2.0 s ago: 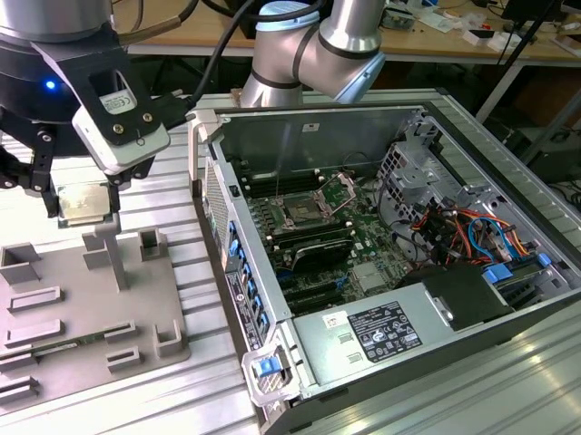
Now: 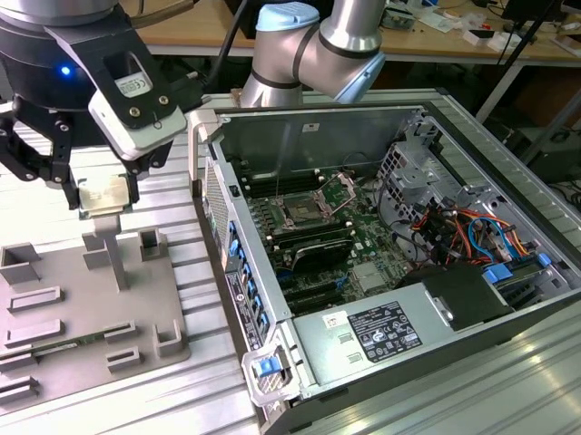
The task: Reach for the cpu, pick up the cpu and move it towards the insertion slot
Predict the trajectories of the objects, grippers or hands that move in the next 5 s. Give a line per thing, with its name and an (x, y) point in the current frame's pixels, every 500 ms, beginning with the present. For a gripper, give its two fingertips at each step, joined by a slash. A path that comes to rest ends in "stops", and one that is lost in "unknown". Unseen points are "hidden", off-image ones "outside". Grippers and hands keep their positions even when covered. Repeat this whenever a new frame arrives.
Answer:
square silver CPU chip: (104, 197) (106, 196) (106, 196) (111, 195) (122, 194) (130, 193) (136, 192) (144, 191) (154, 189) (164, 188) (175, 186)
gripper: (131, 205)/(81, 212) (132, 205)/(82, 212) (132, 205)/(82, 212) (135, 204)/(85, 211) (150, 202)/(101, 209) (156, 201)/(109, 208) (161, 200)/(114, 207) (167, 199)/(121, 206) (175, 198)/(130, 205) (185, 197)/(140, 203) (196, 195)/(152, 202)

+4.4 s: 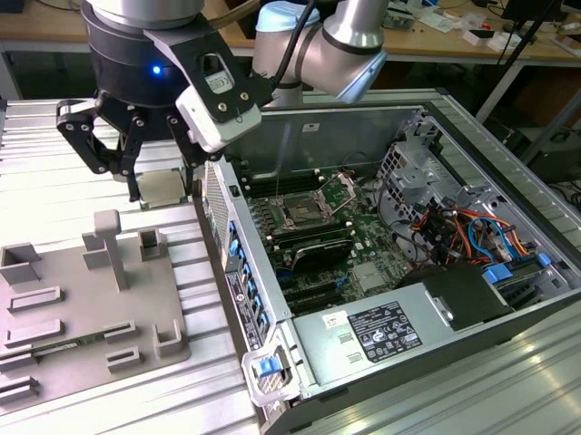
square silver CPU chip: (162, 188) (173, 187) (184, 185) (195, 183) (213, 181) (231, 178) (249, 176) (258, 175) (262, 174) (266, 173) (269, 173)
gripper: (184, 197)/(138, 204) (194, 195)/(150, 202) (203, 194)/(160, 200) (214, 190)/(172, 197) (228, 188)/(187, 194) (244, 185)/(205, 191) (266, 182)/(229, 187) (277, 180)/(241, 185) stops

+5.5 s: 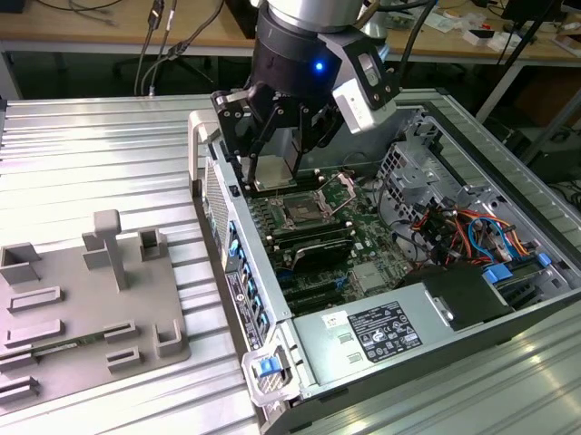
square silver CPU chip: (272, 172) (281, 168) (289, 164) (298, 160) (302, 156) (307, 152) (311, 148) (316, 144) (318, 139) (320, 133) (322, 128)
gripper: (285, 179)/(249, 184) (293, 177)/(258, 182) (302, 169)/(269, 174) (309, 166)/(277, 171) (318, 163)/(287, 167) (326, 160)/(296, 164) (327, 156)/(298, 159) (326, 150)/(298, 152) (327, 143)/(299, 145) (330, 138)/(303, 140) (329, 134)/(303, 136)

